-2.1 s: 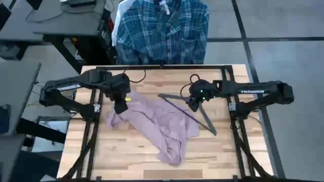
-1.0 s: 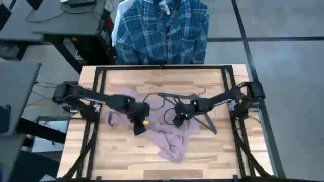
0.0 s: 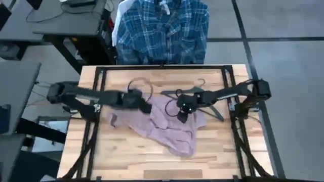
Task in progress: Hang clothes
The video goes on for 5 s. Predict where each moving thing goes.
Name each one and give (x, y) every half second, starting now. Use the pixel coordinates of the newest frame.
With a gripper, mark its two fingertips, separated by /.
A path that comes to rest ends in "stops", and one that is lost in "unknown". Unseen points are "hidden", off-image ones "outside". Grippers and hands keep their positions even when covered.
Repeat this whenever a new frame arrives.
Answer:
pink button-up shirt: (157, 120) (157, 120) (156, 121) (156, 121) (156, 121) (156, 120) (156, 120) (157, 118) (158, 117) (163, 120) (168, 126)
gray clothes hanger: (194, 100) (194, 100) (194, 100) (194, 100) (194, 100) (195, 99) (195, 99) (196, 99) (199, 98) (203, 99) (206, 102)
robot's left gripper: (143, 104)/(146, 105) (141, 121)/(144, 123) (126, 151)/(130, 152) (134, 127)/(137, 128) (137, 121)/(139, 123) (127, 135)/(130, 136) (129, 136)/(131, 137) (135, 132)/(137, 134) (142, 156)/(144, 157) (142, 142)/(144, 143) (148, 138)/(150, 139)
robot's right gripper: (178, 116)/(181, 111) (177, 121)/(180, 116) (178, 119)/(181, 113) (152, 119)/(154, 113) (151, 122)/(153, 117) (158, 97)/(162, 92) (162, 91)/(165, 86) (158, 108)/(161, 103) (175, 78)/(179, 74) (177, 103)/(179, 97) (189, 120)/(192, 114)

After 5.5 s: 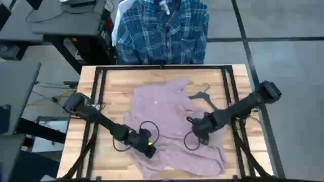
robot's left gripper: (150, 150)/(153, 151) (128, 123)/(131, 125) (120, 118)/(125, 119) (132, 121)/(133, 121) (140, 121)/(140, 121) (162, 147)/(163, 148) (152, 123)/(154, 126) (139, 119)/(143, 122) (141, 122)/(143, 127) (148, 118)/(151, 122) (147, 109)/(147, 109)
robot's right gripper: (201, 136)/(202, 129) (186, 123)/(189, 116) (185, 120)/(188, 114) (184, 119)/(188, 113) stops

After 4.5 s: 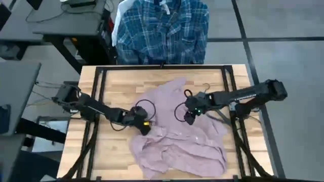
pink button-up shirt: (178, 132) (177, 131) (175, 130) (173, 130) (172, 129) (171, 129) (171, 129) (170, 129) (170, 130) (172, 134) (173, 136)
gray clothes hanger: (208, 105) (208, 105) (208, 105) (208, 105) (208, 105) (208, 105) (208, 105) (208, 105) (208, 107) (207, 111) (207, 114)
robot's left gripper: (148, 118)/(151, 122) (147, 109)/(147, 109) (129, 100)/(129, 100) (133, 96)/(134, 97) (135, 103)/(138, 107) (136, 116)/(139, 121) (136, 119)/(138, 121) (125, 114)/(125, 114) (126, 123)/(128, 124) (129, 125)/(133, 127) (130, 114)/(133, 117)
robot's right gripper: (184, 117)/(188, 111) (184, 117)/(188, 111) (182, 116)/(185, 110) (181, 116)/(184, 110) (184, 123)/(186, 117) (184, 127)/(187, 121) (184, 127)/(187, 121) (192, 135)/(194, 129) (199, 143)/(201, 137) (209, 159)/(209, 152) (206, 121)/(210, 114)

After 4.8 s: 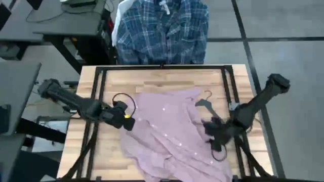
pink button-up shirt: (173, 136) (173, 136) (174, 136) (173, 136) (173, 135) (173, 135) (173, 135) (169, 135) (163, 132) stops
gray clothes hanger: (207, 114) (207, 114) (207, 114) (205, 110) (203, 103) (201, 99) (202, 98) (203, 92) (197, 83) (194, 83) (194, 83)
robot's left gripper: (130, 119)/(134, 121) (130, 106)/(133, 110) (130, 104)/(132, 108) (130, 103)/(132, 108) (130, 103)/(132, 107) (145, 99)/(147, 104) (149, 111)/(151, 115) (137, 117)/(138, 121) (139, 108)/(141, 112) (146, 92)/(148, 95) (148, 97)/(151, 101)
robot's right gripper: (205, 143)/(205, 135) (207, 110)/(212, 105) (206, 114)/(212, 110) (209, 112)/(210, 111) (204, 100)/(206, 99) (201, 94)/(202, 93) (203, 96)/(204, 95) (211, 89)/(212, 87) (207, 78)/(207, 78) (201, 76)/(201, 76) (203, 82)/(209, 80)

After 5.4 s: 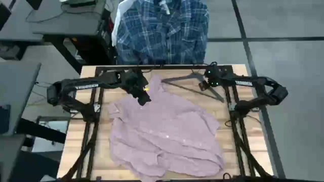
gray clothes hanger: (194, 83) (193, 83) (192, 82) (187, 83) (175, 85) (172, 85) (171, 83) (168, 82) (156, 80) (136, 84) (128, 91)
robot's left gripper: (148, 97)/(151, 101) (149, 96)/(151, 100) (149, 97)/(152, 99) (153, 89)/(155, 92) (153, 77)/(156, 79) (160, 83)/(161, 85) (161, 87)/(163, 89) (162, 85)/(163, 86) (149, 83)/(149, 83) (128, 90)/(129, 91) (119, 94)/(120, 94)
robot's right gripper: (203, 84)/(209, 81) (202, 85)/(206, 83) (204, 86)/(205, 85) (199, 83)/(200, 81) (186, 84)/(187, 82) (184, 82)/(185, 80) (183, 81)/(184, 79) (183, 81)/(184, 79) (180, 80)/(184, 73) (170, 112)/(171, 104) (158, 139)/(160, 131)

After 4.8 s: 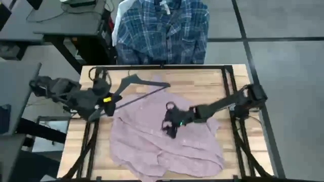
pink button-up shirt: (163, 132) (172, 134) (179, 136) (182, 139) (185, 141) (184, 141) (183, 141) (182, 140) (184, 140) (186, 139) (188, 137)
gray clothes hanger: (129, 91) (126, 92) (124, 95) (122, 110) (120, 124) (112, 140) (105, 148) (109, 142) (110, 141) (114, 136) (118, 131)
robot's left gripper: (122, 97)/(122, 97) (120, 95)/(120, 95) (115, 98)/(115, 99) (113, 106)/(113, 107) (113, 130)/(113, 130) (99, 147)/(99, 148) (92, 154)/(92, 154) (96, 147)/(96, 147) (97, 146)/(97, 146) (99, 144)/(99, 145) (106, 136)/(107, 136)
robot's right gripper: (161, 129)/(163, 122) (157, 148)/(159, 140) (184, 158)/(187, 150) (178, 143)/(183, 135) (167, 129)/(172, 121) (168, 131)/(172, 123) (167, 131)/(172, 123) (162, 145)/(165, 137) (179, 145)/(183, 137) (188, 138)/(193, 131) (189, 138)/(193, 132)

